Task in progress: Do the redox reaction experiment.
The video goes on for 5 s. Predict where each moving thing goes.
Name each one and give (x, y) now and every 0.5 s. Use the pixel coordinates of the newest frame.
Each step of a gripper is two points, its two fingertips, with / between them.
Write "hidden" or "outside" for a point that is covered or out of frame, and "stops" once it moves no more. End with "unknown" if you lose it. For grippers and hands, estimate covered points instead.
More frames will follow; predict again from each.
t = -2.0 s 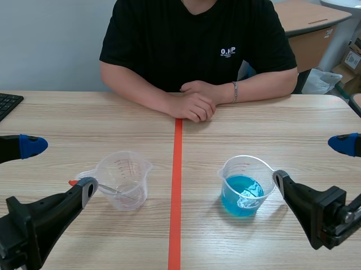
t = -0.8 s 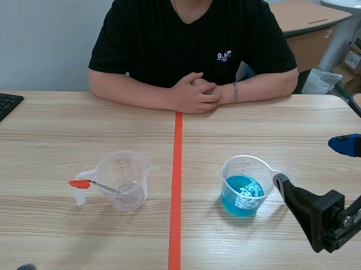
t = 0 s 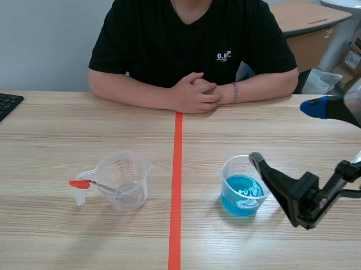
metal plate with red tape tab: (108, 190) (108, 190) (108, 190) (108, 190) hidden hidden (106, 183) (113, 158) (127, 137) (151, 110) (207, 101)
robot's right gripper: (253, 154)/(300, 108) (168, 182)/(202, 113) (112, 226)/(142, 147) (67, 235)/(102, 156) (67, 202)/(92, 154) (77, 184)/(82, 173) (80, 178)/(81, 176) (104, 118)/(106, 116) (126, 101)/(127, 100) (150, 44)/(152, 43) (219, 54)/(220, 53)

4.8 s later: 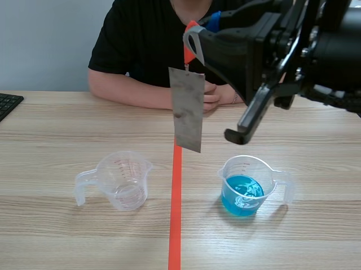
metal plate with red tape tab: (188, 96) (237, 108) (273, 118) (282, 120) (279, 119) (272, 116) stops
robot's left gripper: outside outside outside outside outside outside outside (58, 147)/(58, 147) (151, 133)/(151, 133) (195, 149)/(195, 149) (214, 140)/(214, 140)
robot's right gripper: (194, 38)/(195, 36) (254, 60)/(256, 59) (306, 60)/(307, 59) (313, 68)/(314, 67) (308, 70)/(309, 68) (303, 61)/(304, 60) stops

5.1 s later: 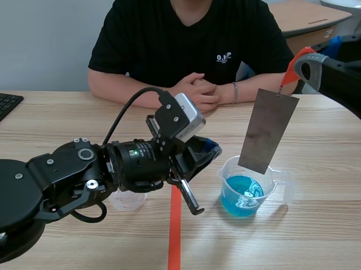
metal plate with red tape tab: (272, 117) (272, 117) (272, 117) (272, 117) (272, 117) (273, 120) (274, 123) (269, 129) (262, 140) (253, 157) (249, 166)
robot's left gripper: (216, 140)/(216, 140) (220, 139)/(220, 139) (220, 139)/(220, 139) (220, 139)/(220, 139) (204, 141)/(204, 141) (124, 158)/(124, 158) (22, 230)/(22, 230) outside outside stops
robot's right gripper: (303, 62)/(304, 60) (303, 62)/(304, 60) (303, 62)/(304, 60) (303, 62)/(304, 60) (303, 62)/(304, 60) (302, 67)/(303, 65) (300, 72)/(301, 70) (295, 82)/(296, 80) (284, 98)/(285, 96) (266, 126)/(267, 125) (259, 140)/(260, 139)

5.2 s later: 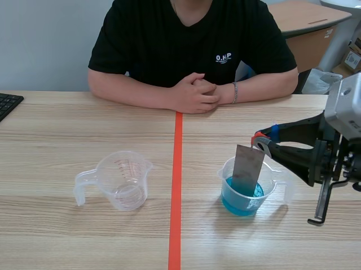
metal plate with red tape tab: (248, 167) (248, 168) (247, 168) (248, 169) (252, 166) (259, 157) (266, 147) (269, 135) (271, 128) stops
robot's left gripper: outside outside outside outside outside outside outside outside outside outside (23, 171)/(23, 171)
robot's right gripper: (258, 142)/(259, 140) (257, 142)/(258, 141) (257, 142)/(258, 140) (258, 141)/(259, 140) (269, 134)/(270, 133) (281, 123)/(281, 121) (292, 107)/(292, 105) (304, 89)/(304, 87) (309, 78)/(309, 76) stops

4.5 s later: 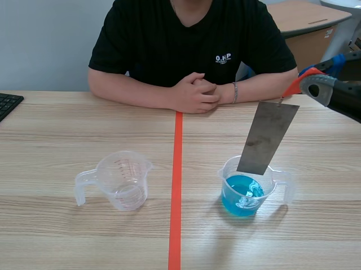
robot's left gripper: outside (23, 171)/(23, 171) (110, 142)/(110, 142) (177, 138)/(177, 138) (204, 147)/(204, 147) (218, 153)/(218, 153) (219, 152)/(219, 152) (219, 152)/(219, 152) (219, 152)/(219, 152) (204, 158)/(204, 158) (150, 189)/(150, 189)

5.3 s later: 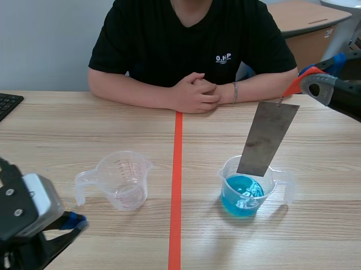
metal plate with red tape tab: (272, 128) (272, 130) (274, 131) (275, 132) (271, 132) (269, 139) (260, 154) (254, 162) (253, 165) stops
robot's left gripper: (79, 214)/(79, 214) outside outside outside stops
robot's right gripper: (309, 78)/(310, 76) (308, 83)/(308, 80) (308, 83)/(308, 80) (310, 84)/(311, 82) (311, 79)/(311, 77) (305, 96)/(306, 94) (290, 112)/(291, 110) (268, 139)/(269, 138) stops

